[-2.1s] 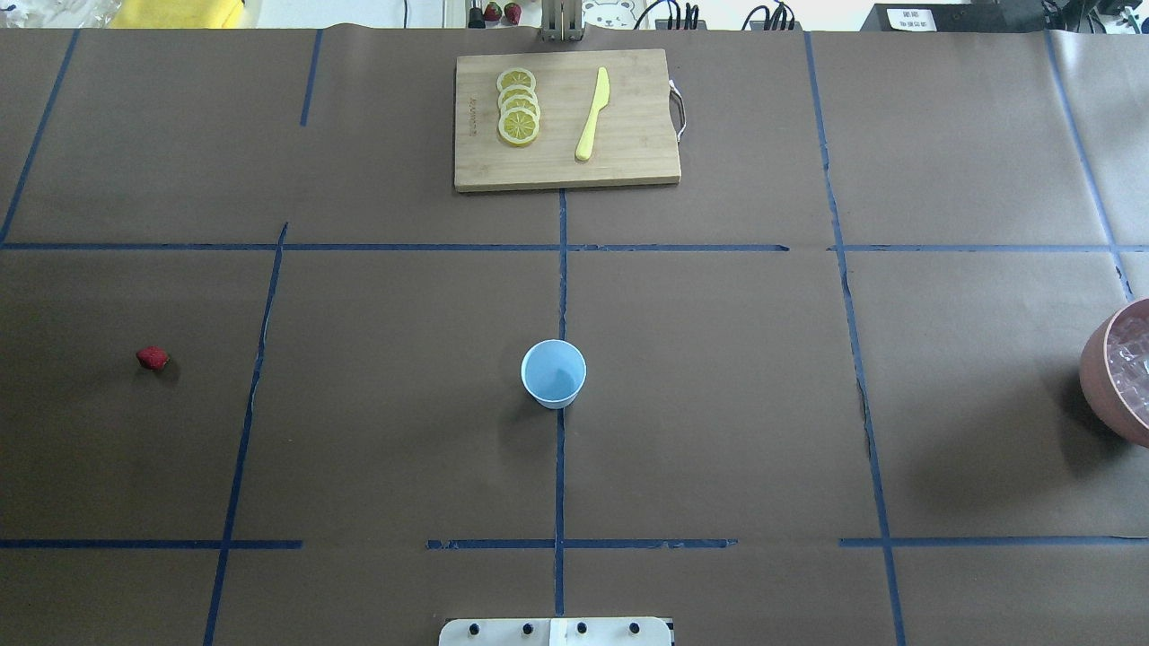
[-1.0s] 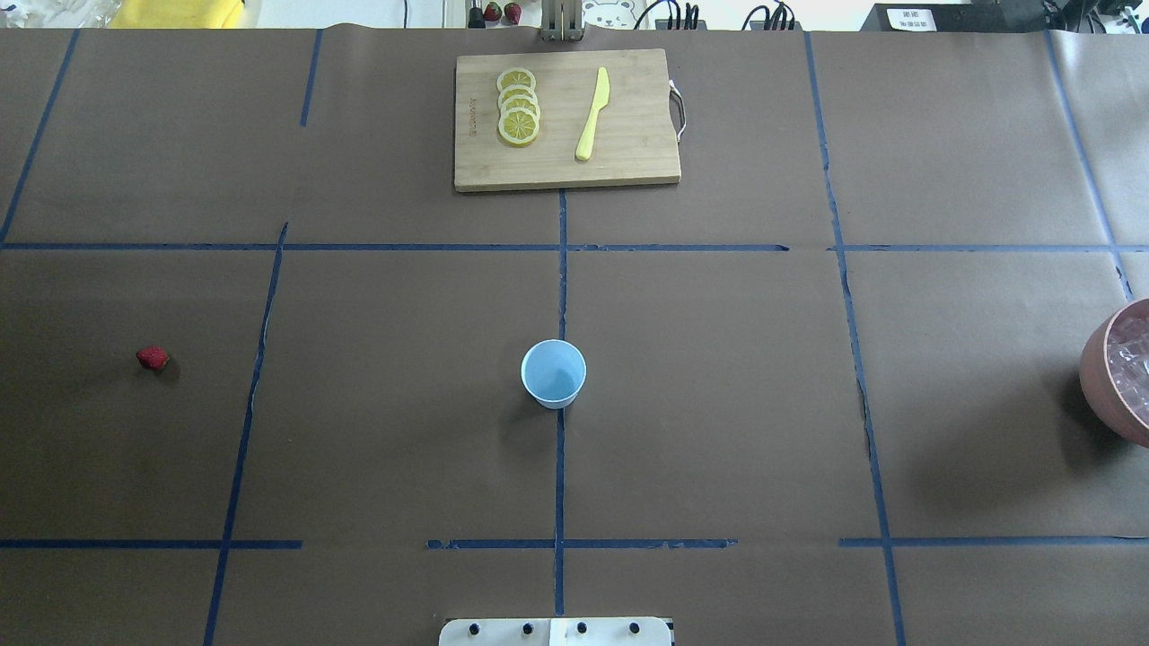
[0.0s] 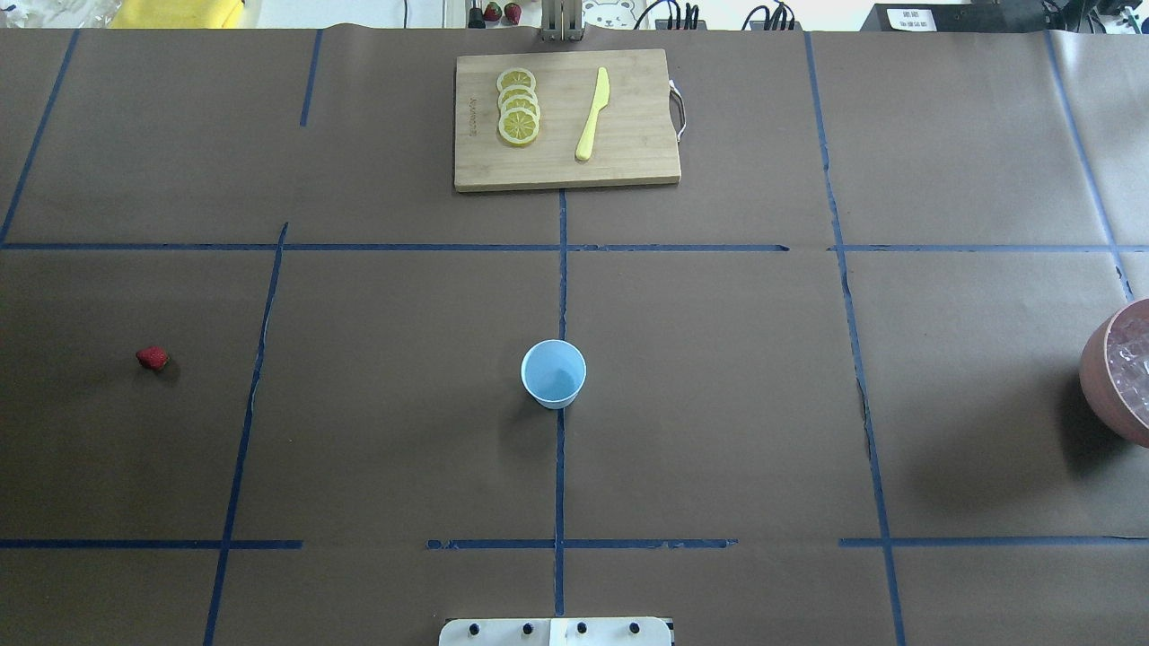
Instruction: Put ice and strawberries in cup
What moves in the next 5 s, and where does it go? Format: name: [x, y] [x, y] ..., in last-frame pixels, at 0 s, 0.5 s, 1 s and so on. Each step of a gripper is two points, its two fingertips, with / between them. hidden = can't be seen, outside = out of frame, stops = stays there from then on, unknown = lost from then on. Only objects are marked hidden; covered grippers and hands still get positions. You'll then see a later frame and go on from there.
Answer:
robot's right gripper: outside outside outside [1143, 335]/outside [1131, 353]/outside [1136, 360]/outside [1139, 364]/outside stops

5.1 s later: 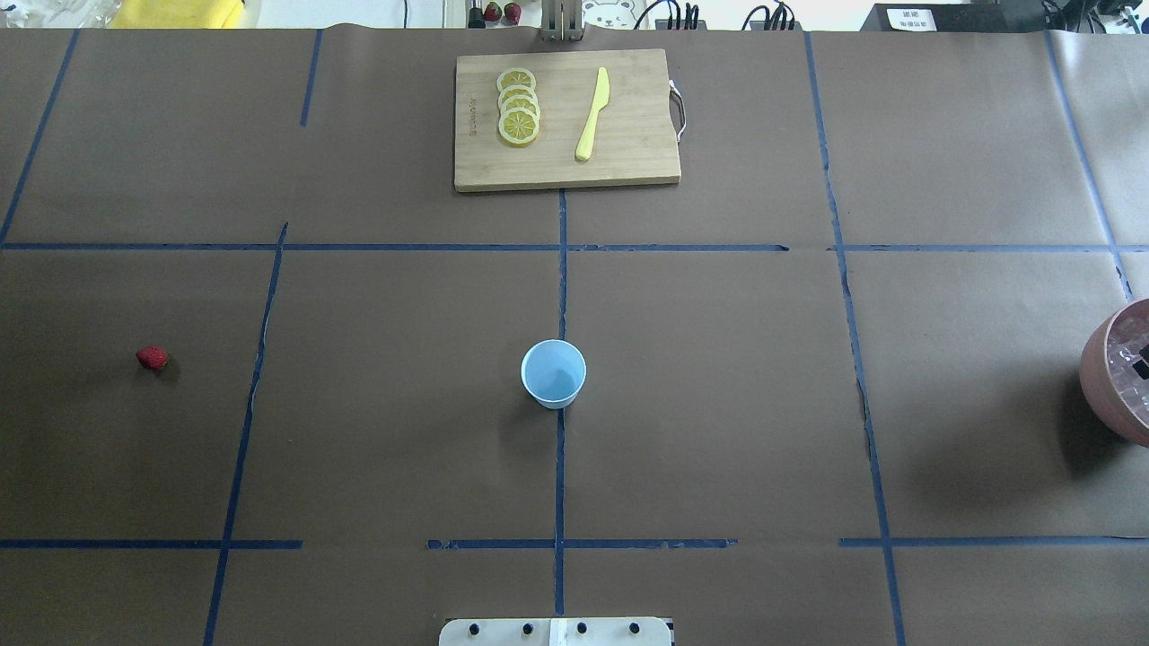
clear ice cube: [1142, 375] [1144, 369] [1146, 360] [1147, 318] [1073, 267] [958, 225] [694, 298] [579, 332] [556, 356] [555, 366] [554, 371]
robot's right gripper: [1138, 372]/outside [1139, 372]/outside [1142, 355]/outside [1147, 309]/outside [1065, 229]/[1081, 224] [863, 243]/[881, 241] [672, 303]/[691, 303] [568, 334]/[586, 335] [547, 363]/[565, 363] stops

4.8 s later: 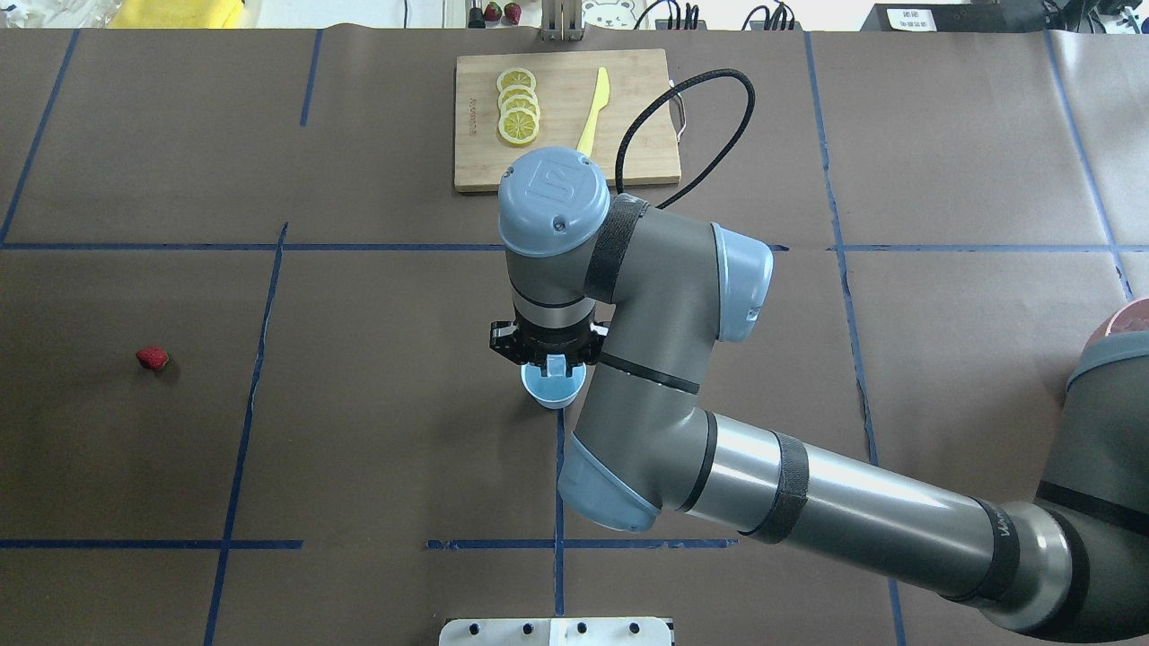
robot's right gripper: [547, 370]/[565, 369] [528, 363]/[584, 363] [574, 305]/[652, 310] [745, 282]/[828, 281] [914, 291]/[999, 279] [1108, 298]/outside outside outside outside outside outside

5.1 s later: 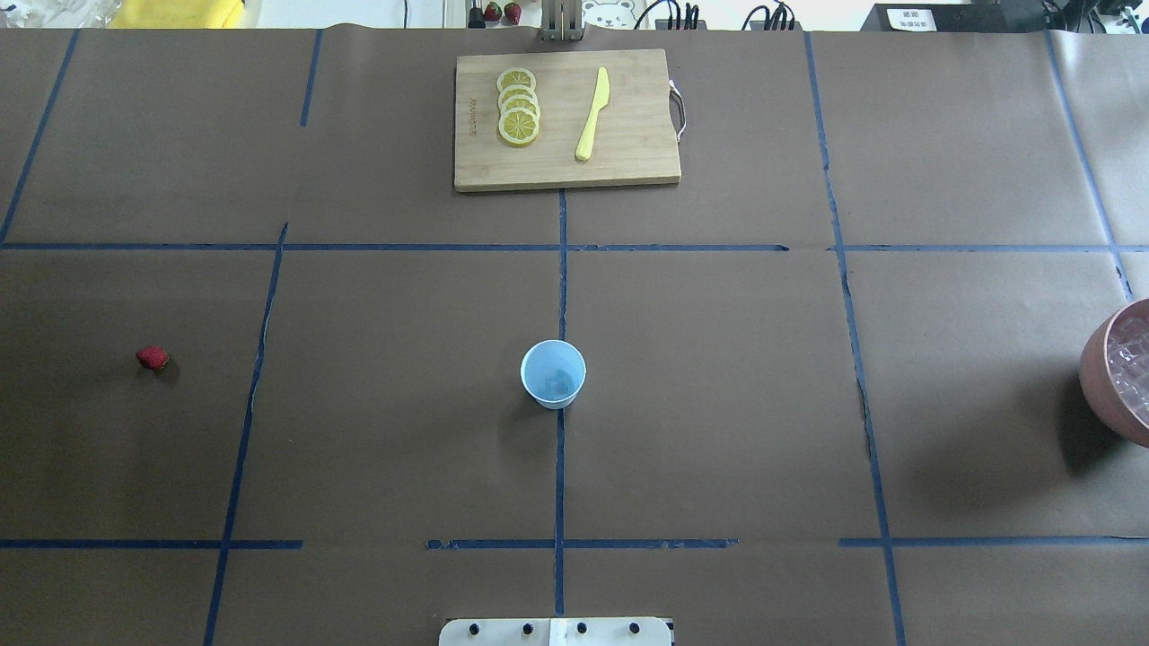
robot's right gripper: outside outside outside outside outside outside outside outside outside outside [1065, 226]/[1086, 224]

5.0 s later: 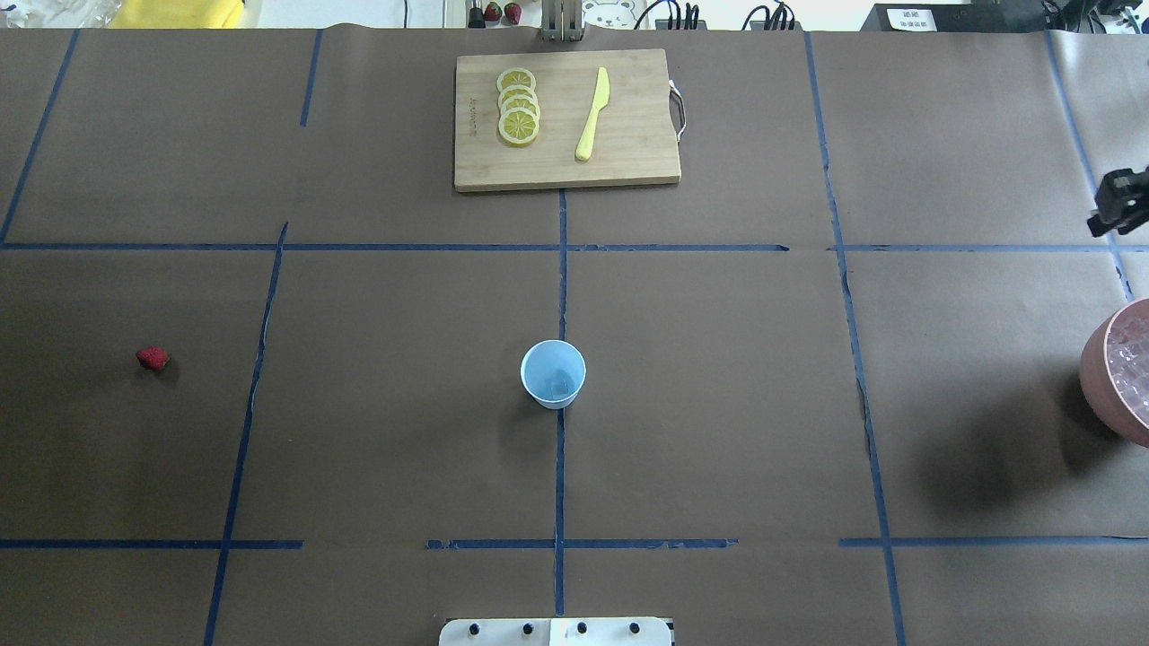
clear ice cube: [1099, 231] [934, 259] [651, 317] [553, 363] [549, 378] stops
robot's right gripper: [1087, 231]/[1108, 229] [826, 255]/[846, 255] [618, 330]/[639, 331] [540, 368]/[559, 369] [539, 381]/[558, 382] [531, 380]/[568, 381] [532, 347]/[610, 351] [688, 313]/[770, 315] [841, 312]/[920, 308] [1063, 323]/[1139, 308] outside

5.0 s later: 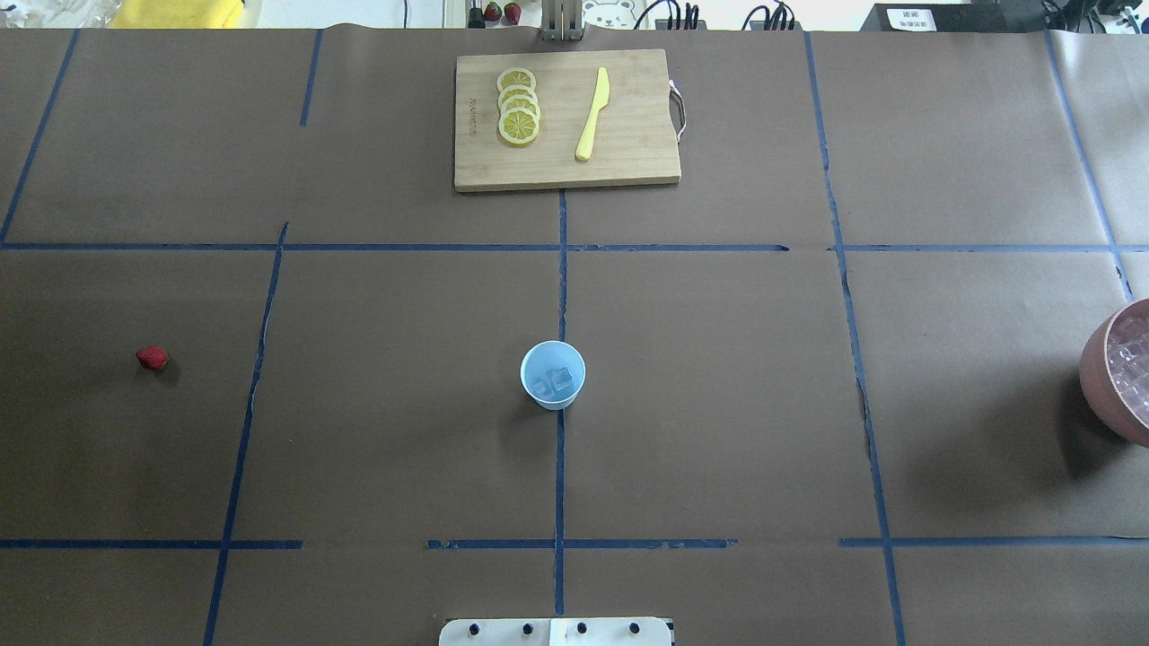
clear ice cube: hidden hidden hidden hidden hidden hidden hidden hidden hidden [1098, 260] [966, 221]
robot's right gripper: outside outside outside outside outside outside outside outside outside [1104, 246]/[1121, 243] [867, 234]/[886, 233]

